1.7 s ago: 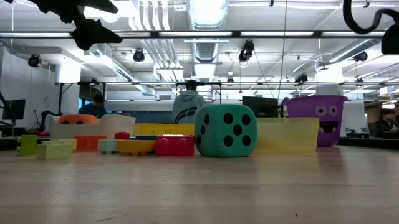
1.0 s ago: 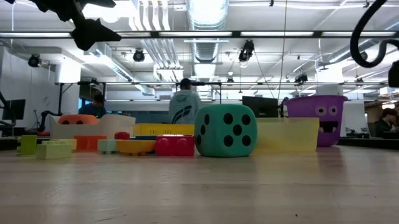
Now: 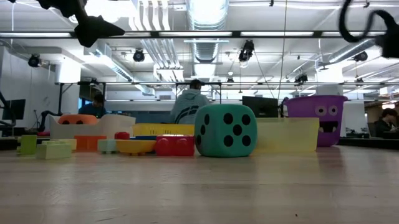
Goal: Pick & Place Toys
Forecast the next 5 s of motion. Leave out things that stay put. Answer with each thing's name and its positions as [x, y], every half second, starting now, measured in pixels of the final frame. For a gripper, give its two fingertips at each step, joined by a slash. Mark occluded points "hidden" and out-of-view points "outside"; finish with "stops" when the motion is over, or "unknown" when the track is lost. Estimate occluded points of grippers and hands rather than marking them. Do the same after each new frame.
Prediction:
red toy piece: hidden hidden hidden [259, 94] [258, 115] [260, 120] [262, 118] [266, 121] [270, 124] [275, 127] [277, 130]
purple monster bucket: [316, 121] [316, 121] [316, 121] [316, 121] [317, 121] [323, 120] [326, 120] [321, 121] [318, 122] stops
robot's left gripper: [125, 33]/outside [126, 34]/[122, 3] [124, 37]/[121, 6] stops
robot's right gripper: outside [341, 74]/[352, 72] [278, 83]/[285, 81] [250, 100]/[256, 100] [259, 120]/[266, 119] [266, 133]/[272, 131] [255, 120]/[260, 119] [267, 125]/[268, 123] [275, 130]/[272, 128] [281, 131]/[276, 130] [284, 137]/[279, 136]

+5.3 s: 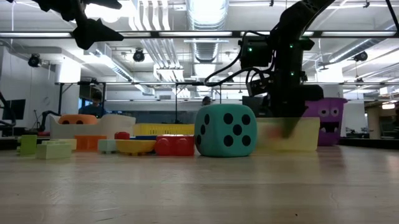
red toy piece: [277, 133] [277, 133] [289, 141] [292, 142] stops
robot's left gripper: [124, 39]/[121, 9] [124, 39]/[121, 9] [124, 39]/[121, 9] [124, 39]/[121, 9] [123, 48]/[114, 15] [58, 83]/[65, 65] [16, 89]/[23, 73] outside outside outside outside
robot's right gripper: [284, 137]/[278, 137] [283, 137]/[278, 137] [284, 137]/[278, 137] [275, 130]/[272, 127] [256, 87]/[257, 85] [243, 49]/[249, 54] [246, 65]/[256, 70] [246, 47]/[256, 55] [247, 50]/[257, 57] [249, 47]/[259, 55] [251, 45]/[260, 54]

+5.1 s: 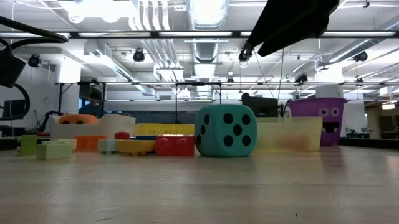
flat whitish block: hidden hidden hidden [9, 106] [56, 94] [107, 86] [140, 86] [161, 94] [163, 113] [165, 130] [165, 136]
robot's left gripper: outside outside outside outside [60, 98]/[73, 84] [123, 81]/[136, 70] [146, 82]/[158, 73] [155, 103]/[165, 101] [156, 118]/[163, 118] [159, 129]/[165, 130] [158, 136]/[163, 138]
robot's right gripper: [251, 45]/[260, 54] [251, 44]/[260, 53] [252, 46]/[260, 54] [253, 48]/[261, 56] [253, 49]/[261, 57] [256, 54]/[263, 60] [259, 60]/[265, 65] [262, 64]/[267, 68] [264, 69]/[269, 71] [265, 71]/[270, 73] [268, 76]/[272, 77]

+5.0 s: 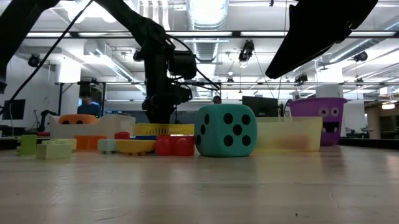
robot's left gripper: [158, 136]/[163, 138] [158, 136]/[163, 137] [155, 133]/[162, 134] [153, 131]/[161, 132] [149, 106]/[158, 105] [128, 86]/[141, 77] [123, 75]/[134, 64] [120, 76]/[132, 65] [114, 78]/[125, 68] stops
robot's right gripper: [268, 76]/[272, 77] [270, 77]/[273, 78] [272, 78]/[274, 80] [272, 78]/[274, 80] [263, 75]/[263, 71] [246, 80]/[240, 65] [235, 64]/[232, 57] [255, 90]/[247, 81] [255, 95]/[235, 81] [240, 80]/[221, 65] [233, 122]/[218, 97]

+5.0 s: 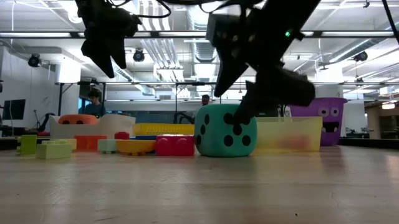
large teal die: [226, 131] [223, 131] [226, 128] [233, 123] [225, 105] [207, 58] [188, 7] [167, 0] hidden hidden hidden
robot's left gripper: [113, 78]/[123, 69] [112, 78]/[121, 69] [111, 79]/[120, 70] [110, 79]/[118, 70] [119, 89]/[130, 60] [137, 50]/[133, 13] outside outside outside outside outside
robot's right gripper: [233, 122]/[218, 97] [230, 134]/[221, 120] [231, 125]/[224, 114] [247, 115]/[234, 105] [232, 97]/[225, 90] [215, 47]/[214, 45] outside outside outside outside outside

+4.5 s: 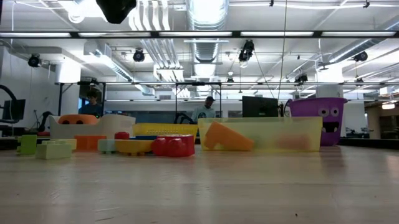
large teal die: hidden hidden hidden [156, 0] [155, 0] [156, 7] [141, 35] [127, 63] [118, 84] [102, 107] [88, 124]
robot's left gripper: outside outside outside outside outside [145, 8]/outside [137, 42]/[137, 33] [117, 61]/[118, 58] [112, 67]/[113, 67] [103, 82]/[103, 82] [90, 99]/[90, 99]
robot's right gripper: outside outside outside outside outside outside outside outside/[210, 14] [209, 2]/[213, 21] outside/[214, 19] outside/[215, 19]

